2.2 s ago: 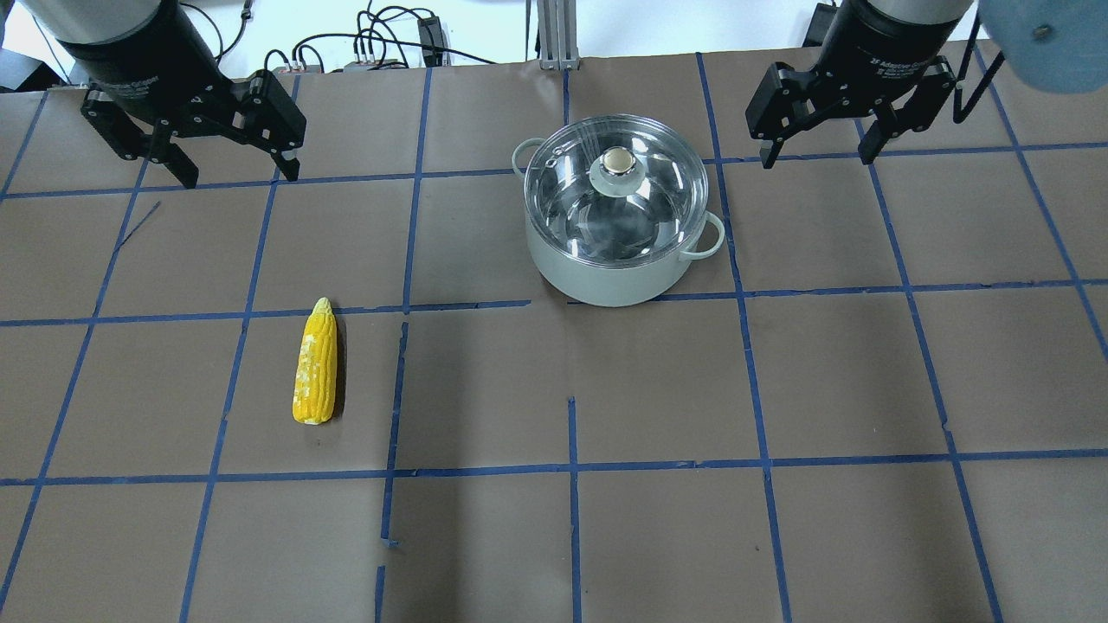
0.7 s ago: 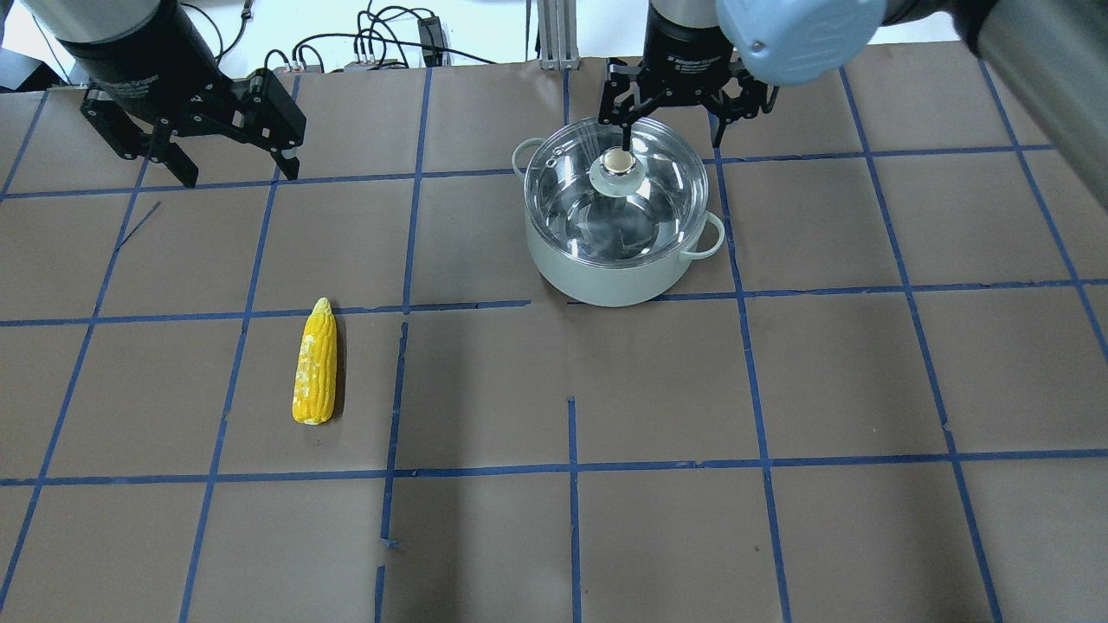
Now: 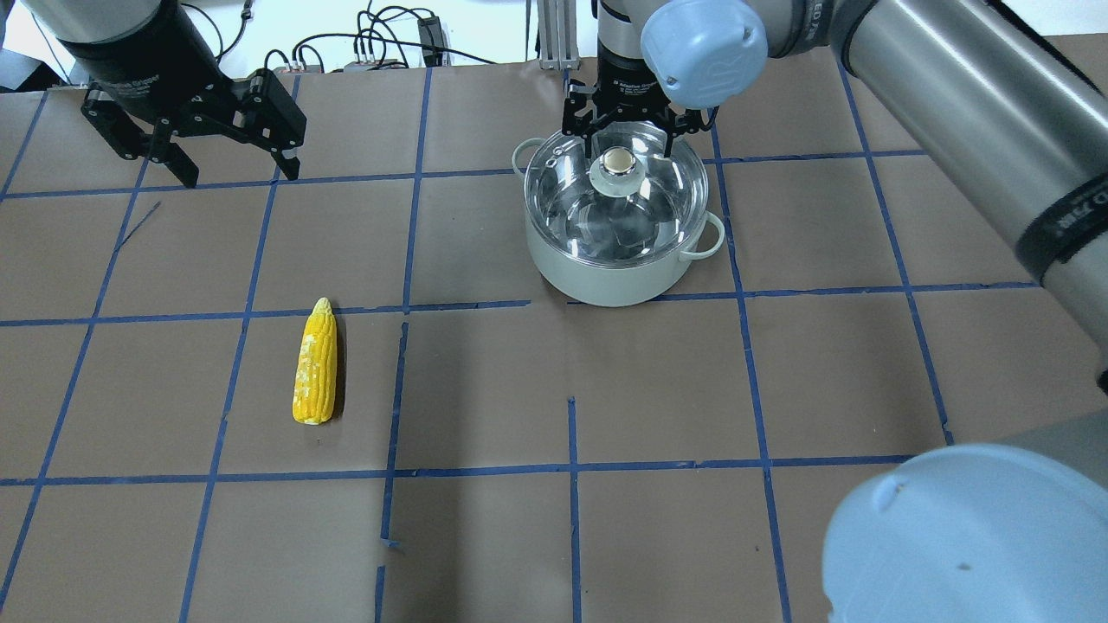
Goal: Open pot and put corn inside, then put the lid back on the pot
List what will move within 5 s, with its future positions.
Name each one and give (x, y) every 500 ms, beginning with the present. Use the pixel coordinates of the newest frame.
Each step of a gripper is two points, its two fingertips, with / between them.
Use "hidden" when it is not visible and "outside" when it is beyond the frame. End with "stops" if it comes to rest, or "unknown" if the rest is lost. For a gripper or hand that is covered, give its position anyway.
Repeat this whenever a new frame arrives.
glass pot lid: (616, 189) (616, 189) (617, 188) (618, 187) (634, 182) (725, 163) (815, 144) (846, 144) (849, 153) stops
yellow corn cob: (315, 362) (315, 362) (315, 362) (315, 362) (315, 362) (315, 362) (315, 362) (315, 362) (315, 362) (315, 360) (319, 317)
robot's left gripper: (198, 179)/(292, 172) (198, 179)/(292, 172) (198, 179)/(292, 172) (198, 179)/(292, 172) (197, 179)/(291, 172) (200, 190)/(292, 184) (208, 265)/(284, 264) (250, 336)/(314, 336) (282, 366)/(340, 366) (295, 370)/(334, 371) (310, 331)/(326, 332)
robot's right gripper: (592, 154)/(663, 154) (589, 157)/(656, 157) (593, 160)/(651, 161) (603, 165)/(638, 165) (605, 154)/(642, 154) (656, 102)/(701, 102) (801, 80)/(854, 79) (834, 109)/(888, 108) stops

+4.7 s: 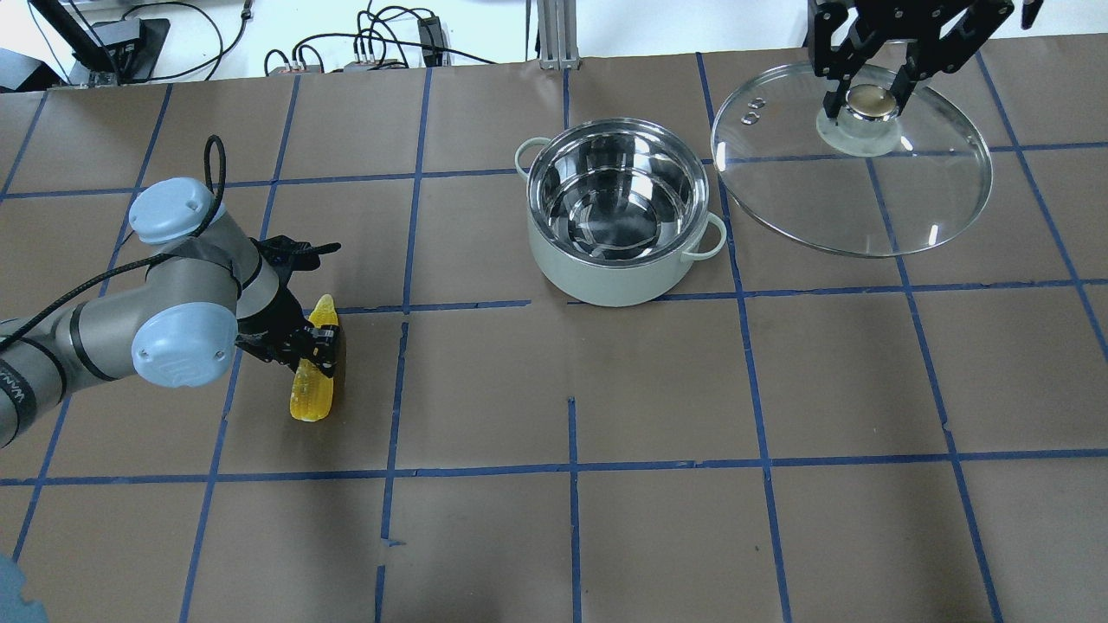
glass pot lid: (853, 159) (855, 154) (857, 156) (881, 156) (905, 156) (918, 156) (915, 154) (859, 157) (746, 169) (632, 181) (619, 182)
yellow corn cob: (315, 358) (333, 293) (406, 216) (483, 206) (559, 197) (592, 201) (602, 209) (610, 213) stops
robot's left gripper: (302, 367)/(329, 367) (318, 304)/(334, 304) (400, 219)/(417, 216) (518, 162)/(534, 159) (574, 175)/(588, 173) (573, 191)/(600, 190) (549, 174)/(615, 172) (436, 142)/(508, 141) (270, 167)/(355, 166) (214, 189)/(307, 188) (222, 183)/(314, 180)
robot's right gripper: (831, 114)/(885, 114) (833, 111)/(887, 110) (834, 113)/(889, 111) (835, 113)/(889, 112) (882, 111)/(936, 111) (901, 114)/(954, 113) (902, 114)/(955, 113) (828, 107)/(881, 105) (653, 132)/(698, 127) (609, 152)/(647, 148) (601, 152)/(637, 148)

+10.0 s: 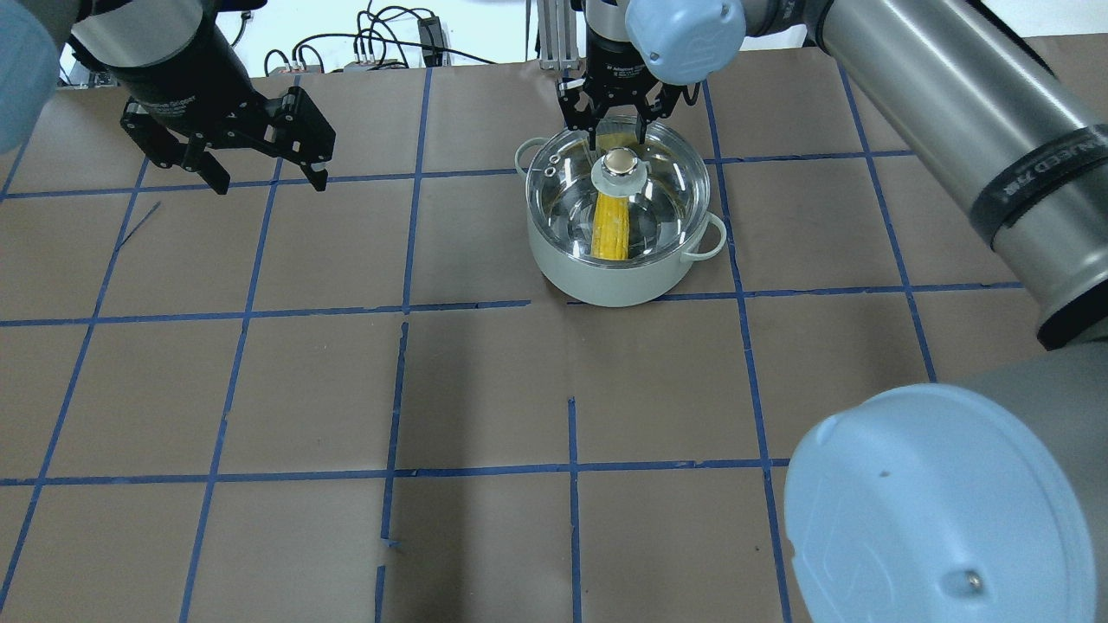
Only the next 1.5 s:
robot's right gripper: (595, 145)/(639, 140) (623, 84)/(699, 78) (744, 111)/(833, 106) (792, 147)/(886, 145)

